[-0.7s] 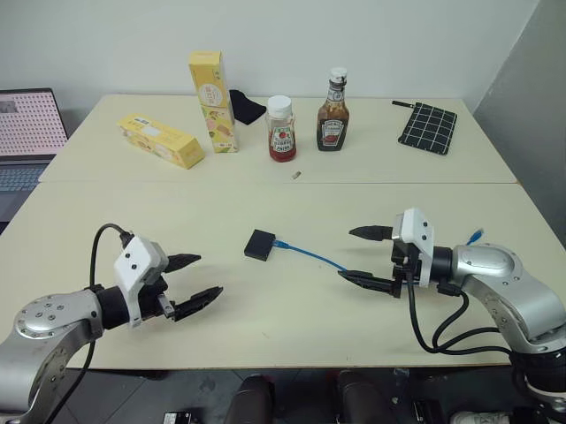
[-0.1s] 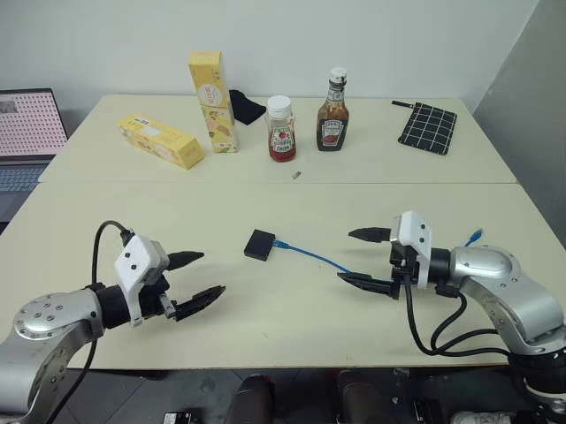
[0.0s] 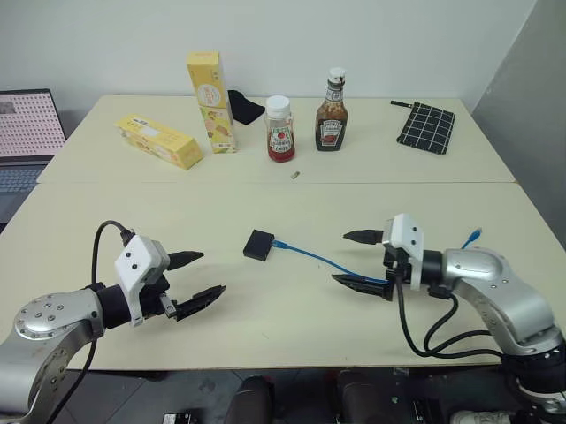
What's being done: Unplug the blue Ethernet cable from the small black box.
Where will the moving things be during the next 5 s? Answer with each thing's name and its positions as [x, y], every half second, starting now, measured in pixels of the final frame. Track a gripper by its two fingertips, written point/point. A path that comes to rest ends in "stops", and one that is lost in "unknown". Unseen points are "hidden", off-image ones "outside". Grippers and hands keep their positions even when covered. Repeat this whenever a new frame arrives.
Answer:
small black box: [259, 245] [259, 245] [258, 245] [258, 245] [256, 247] [247, 257] [245, 259] [253, 259] [266, 259] [267, 263] [266, 264]
blue Ethernet cable: [382, 279] [382, 279] [382, 280] [381, 279] [379, 274] [375, 269] [375, 269] [381, 271] [390, 273] stops
left gripper: [204, 254]/[225, 286] [203, 256]/[221, 291] [202, 257]/[217, 294] [205, 252]/[221, 282] [220, 242]/[237, 263] [240, 249]/[251, 264] [248, 257]/[250, 262] [256, 258]/[258, 263] [269, 258]/[270, 265] [269, 262]/[271, 269] [268, 263]/[270, 271]
right gripper: [343, 236]/[332, 276] [310, 235]/[300, 266] [283, 237]/[274, 256] [281, 239]/[278, 245] [278, 234]/[278, 240] [269, 239]/[269, 246] [270, 240]/[271, 255] [279, 239]/[280, 266] [287, 237]/[284, 267] [284, 243]/[282, 268] [284, 247]/[282, 263]

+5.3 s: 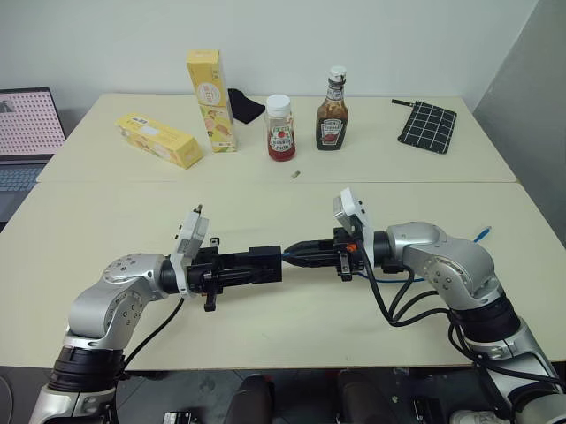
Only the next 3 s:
small black box: [265, 264] [264, 268] [246, 261] [237, 246] [178, 216] [172, 226] [173, 225]
blue Ethernet cable: [391, 279] [395, 291] [412, 291] [423, 291] stops
left gripper: [268, 263]/[270, 271] [266, 267]/[268, 275] [249, 260]/[252, 266] [241, 245]/[244, 250] [179, 210]/[190, 217] [164, 221]/[186, 226] [150, 250]/[180, 259]
right gripper: [283, 254]/[282, 258] [293, 257]/[291, 262] [321, 225]/[319, 230] [338, 210]/[326, 223] [287, 216]/[273, 253] [279, 218]/[266, 256] [304, 222]/[291, 256]

